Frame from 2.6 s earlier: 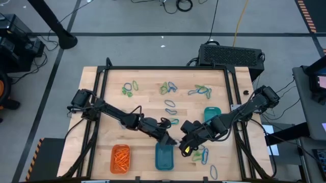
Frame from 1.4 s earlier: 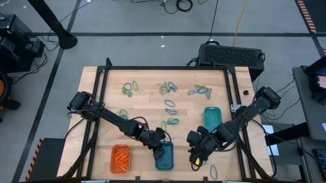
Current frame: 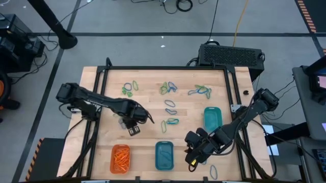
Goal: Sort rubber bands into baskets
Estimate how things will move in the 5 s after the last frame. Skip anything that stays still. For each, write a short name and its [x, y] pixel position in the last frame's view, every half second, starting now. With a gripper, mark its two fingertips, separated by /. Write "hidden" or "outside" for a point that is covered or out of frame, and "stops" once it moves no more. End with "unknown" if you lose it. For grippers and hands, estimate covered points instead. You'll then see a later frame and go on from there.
blue rubber band: [122, 124] [122, 124] [122, 124] hidden hidden [152, 135] [165, 152] [165, 155] [166, 157] stops
robot's left gripper: [130, 122]/[132, 125] [127, 123]/[129, 125] [128, 124]/[129, 127] [129, 122]/[129, 122] [131, 123]/[131, 123] [155, 141]/[155, 141] [163, 154]/[163, 154] [167, 157]/[167, 158] [165, 156]/[165, 158] [165, 157]/[165, 160] [165, 152]/[165, 157]
robot's right gripper: [185, 151]/[187, 147] [185, 151]/[187, 147] [184, 150]/[187, 145] [184, 148]/[186, 144] [184, 148]/[186, 144] [184, 149]/[186, 145] [197, 152]/[201, 148] [207, 150]/[211, 148] [205, 148]/[209, 146] [204, 148]/[207, 146] [202, 148]/[206, 145]

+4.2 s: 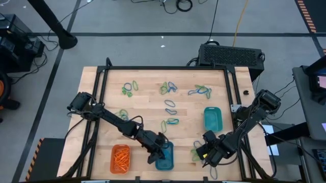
blue rubber band: [198, 145] [198, 145] [198, 145] [198, 146] [196, 147] [192, 149] [188, 151] [184, 148] [181, 148] [178, 148] [177, 148]
robot's left gripper: [165, 158]/[165, 159] [165, 156]/[165, 160] [166, 149]/[165, 155] [166, 148]/[165, 154] [167, 148]/[167, 153] [169, 151]/[168, 156] [171, 149]/[170, 153] [173, 146]/[173, 149] [175, 143]/[176, 146] stops
robot's right gripper: [204, 148]/[208, 146] [203, 147]/[207, 145] [202, 147]/[206, 145] [200, 150]/[203, 149] [197, 151]/[197, 151] [194, 146]/[194, 146] [194, 148]/[194, 148] [188, 147]/[188, 147] [184, 146]/[184, 146] [180, 144]/[180, 144] [180, 144]/[180, 144]

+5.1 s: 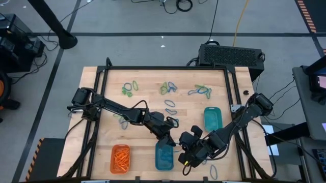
blue rubber band: [177, 148] [172, 150] [167, 151] [165, 152] stops
blue rubber band: [171, 111] [171, 111] [171, 111] [171, 111] [171, 111] [171, 111] [171, 111] [171, 111] [171, 111] [171, 111] [170, 128]
robot's left gripper: [176, 145]/[176, 146] [176, 145]/[176, 145] [164, 151]/[164, 151] [163, 151]/[163, 151] [163, 149]/[163, 153] [167, 143]/[167, 147] [171, 109]/[172, 113] [169, 106]/[170, 109] [168, 108]/[168, 112] [165, 112]/[165, 112] [166, 117]/[166, 117]
robot's right gripper: [180, 144]/[180, 144] [180, 147]/[181, 144] [186, 152]/[188, 147] [184, 148]/[186, 143] [184, 148]/[186, 143] [185, 150]/[187, 146] [193, 149]/[196, 145] stops

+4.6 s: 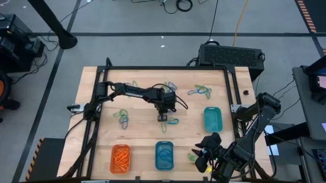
blue rubber band: [171, 111] [169, 132] [167, 154] [165, 157] stops
robot's left gripper: [165, 112]/[165, 112] [166, 122]/[166, 122] [164, 147]/[164, 147] [161, 150]/[160, 151] [161, 149]/[159, 152] [160, 139]/[159, 142] [161, 117]/[160, 120] [164, 88]/[165, 90] [168, 86]/[169, 88] [167, 87]/[168, 89] [148, 73]/[149, 74]
robot's right gripper: [192, 149]/[195, 145] [192, 150]/[195, 145] [191, 148]/[194, 144] [188, 147]/[191, 143] [188, 148]/[191, 143] [188, 148]/[191, 144] [183, 142]/[186, 138] [188, 126]/[191, 122] [192, 106]/[196, 102] [189, 100]/[193, 97] [182, 91]/[185, 88]

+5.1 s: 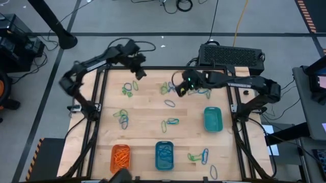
blue rubber band: [172, 89] hidden hidden hidden hidden [166, 95] [166, 97] [165, 99] [164, 104] [163, 121] [162, 144]
robot's left gripper: [145, 74]/[146, 76] [142, 80]/[143, 82] [142, 80]/[143, 82] [142, 80]/[144, 82] [151, 85]/[152, 86] [163, 92]/[163, 93] [164, 98]/[164, 98] [165, 97]/[165, 98] [165, 98]/[165, 98] [164, 119]/[164, 119] [163, 143]/[163, 143]
robot's right gripper: [179, 87]/[182, 85] [173, 90]/[175, 89] [173, 90]/[175, 88] [171, 89]/[171, 89] [168, 85]/[168, 85] [167, 94]/[167, 94] [167, 96]/[167, 96] [167, 97]/[167, 97] [166, 101]/[168, 99] [176, 119]/[178, 114] [180, 135]/[183, 131]

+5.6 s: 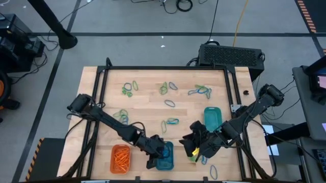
blue rubber band: [193, 92] [193, 92] [193, 92] hidden hidden hidden hidden hidden hidden [173, 125] [171, 125]
robot's left gripper: [163, 158]/[163, 158] [166, 150]/[166, 153] [163, 146]/[164, 150] [162, 144]/[163, 148] [160, 128]/[161, 133] [153, 123]/[155, 128] [153, 123]/[154, 128] [159, 120]/[160, 125] [168, 122]/[169, 126] stops
robot's right gripper: [180, 141]/[183, 138] [182, 136]/[185, 132] [190, 110]/[193, 107] [193, 91]/[197, 89] [191, 91]/[195, 89] [191, 94]/[194, 92] [192, 93]/[192, 93] [187, 95]/[187, 95] [179, 114]/[179, 114] [174, 125]/[174, 125] [170, 125]/[170, 125]

